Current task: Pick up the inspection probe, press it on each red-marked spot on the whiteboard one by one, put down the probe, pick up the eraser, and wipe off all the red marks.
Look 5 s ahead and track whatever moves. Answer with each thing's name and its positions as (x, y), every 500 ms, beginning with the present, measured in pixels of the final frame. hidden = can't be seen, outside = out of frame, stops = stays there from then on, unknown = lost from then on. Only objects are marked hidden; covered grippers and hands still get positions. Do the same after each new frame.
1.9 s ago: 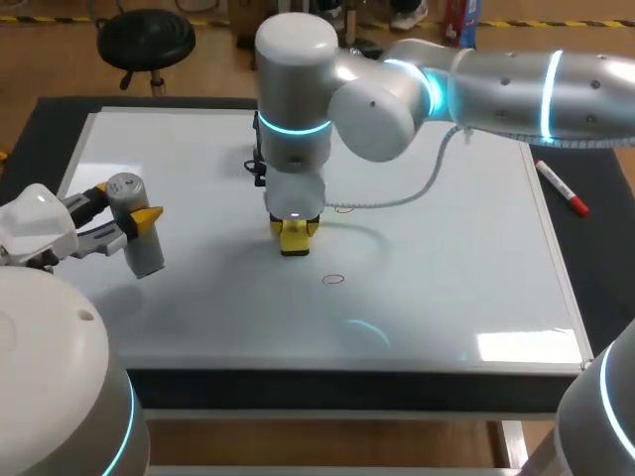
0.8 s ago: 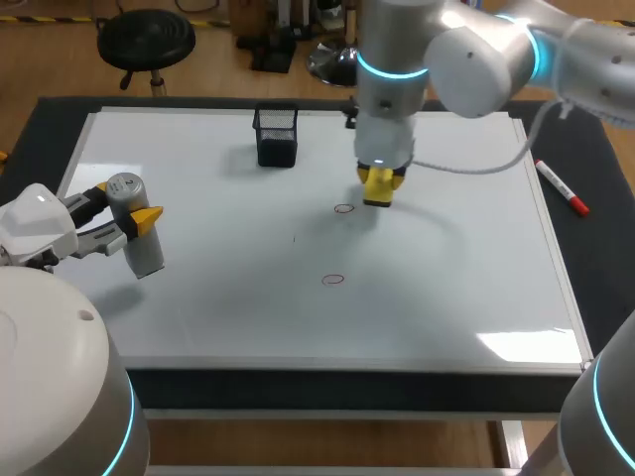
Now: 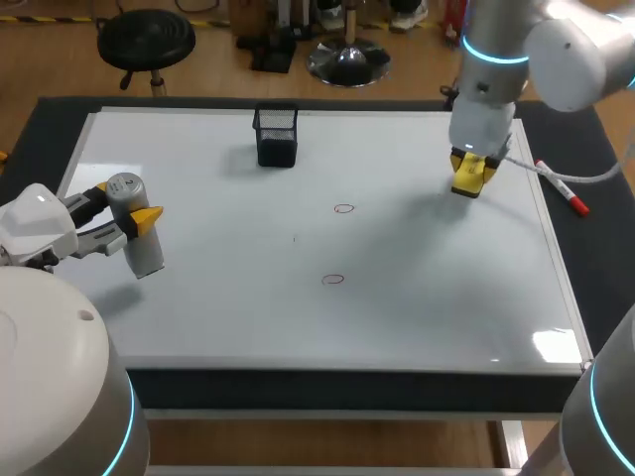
gray inspection probe: (136, 225) (136, 225) (136, 225) (145, 219) (178, 201) (227, 180) (273, 168) (317, 161) (338, 161) (344, 166) (345, 166)
robot's left gripper: (136, 196) (136, 196) (136, 196) (141, 193) (177, 175) (231, 156) (281, 140) (328, 135) (353, 138) (354, 143) (354, 145)

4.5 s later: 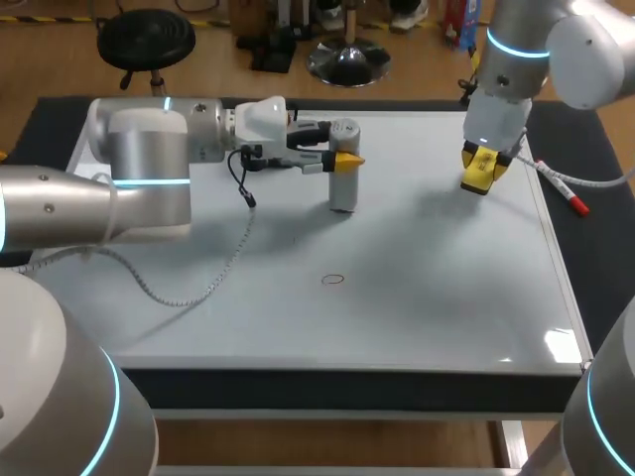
gray inspection probe: (344, 166) (345, 166) (345, 167) (346, 166) (349, 156) (346, 128) (342, 96) (337, 64) (335, 53) stops
yellow whiteboard eraser: (480, 171) (480, 171) (480, 171) (480, 171) (480, 171) (480, 171) (480, 171) (480, 171) (480, 171) (480, 171) (445, 177)
robot's left gripper: (354, 143) (354, 145) (355, 145) (355, 145) (360, 138) (357, 98) (350, 63) (349, 35) (344, 28) stops
robot's right gripper: (483, 169) (483, 169) (483, 169) (483, 169) (483, 169) (483, 169) (483, 169) (483, 169) (483, 169) (483, 169) (468, 172)

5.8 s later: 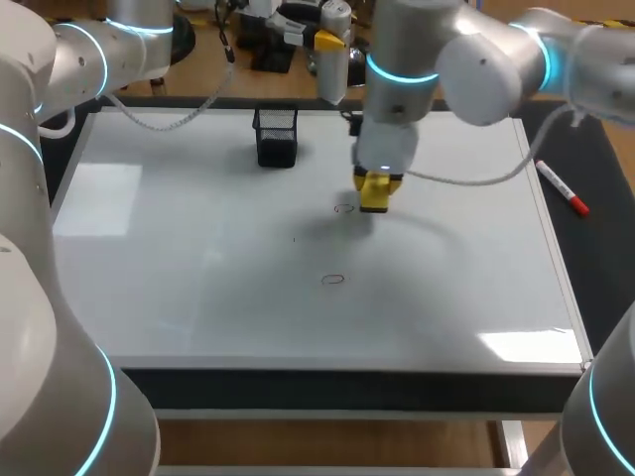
yellow whiteboard eraser: (375, 190) (341, 198) (331, 207) (337, 208) (353, 207) (379, 203) (407, 192) (441, 182) (463, 182) stops
robot's right gripper: (376, 187) (337, 194) (330, 203) (337, 206) (352, 206) (378, 207) (403, 192) (448, 179) (469, 179) stops

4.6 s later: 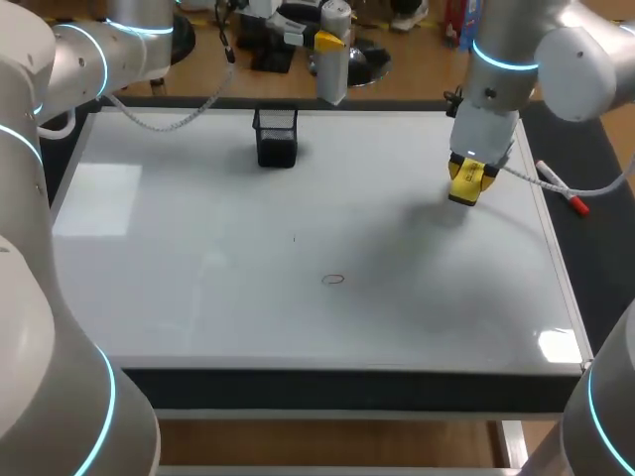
gray inspection probe: (334, 52) (335, 56) (337, 73) (335, 101) (332, 135) (331, 165) (329, 180) (331, 187) (336, 200) (338, 219) (336, 235)
robot's left gripper: (345, 28) (346, 32) (347, 51) (344, 76) (344, 113) (342, 145) (341, 161) (340, 162) (350, 178) (354, 202) (349, 219)

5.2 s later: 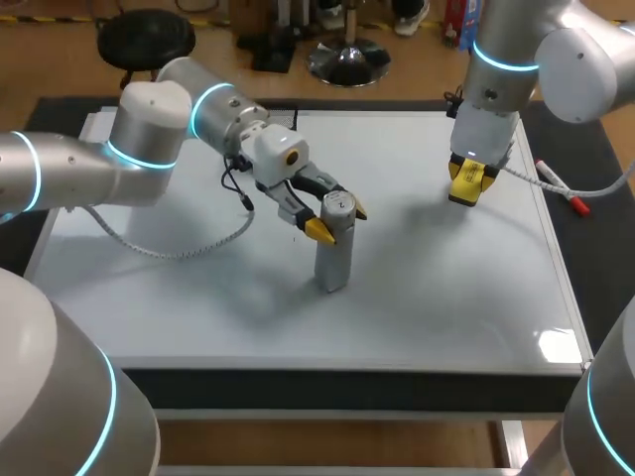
gray inspection probe: (335, 241) (334, 241) (333, 241) (321, 227) (302, 205) (282, 182) (253, 163) (230, 149) (205, 137) (199, 135) (197, 135)
robot's left gripper: (348, 223) (345, 223) (345, 223) (345, 223) (331, 201) (296, 166) (263, 143) (238, 128) (213, 115) (203, 113) (203, 113)

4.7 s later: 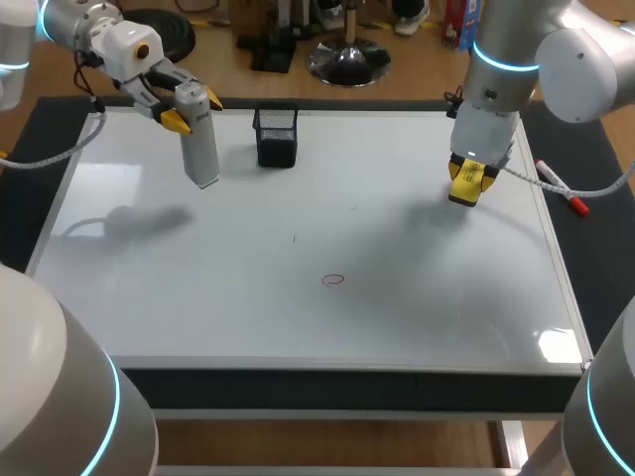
yellow whiteboard eraser: (467, 181) (467, 181) (451, 189) (422, 204) (375, 233) (335, 262) (322, 276) (322, 279) (340, 277) (356, 272) (368, 250)
robot's right gripper: (471, 181) (471, 181) (467, 181) (431, 195) (378, 229) (336, 258) (322, 272) (323, 276) (339, 274) (361, 272) (367, 242)

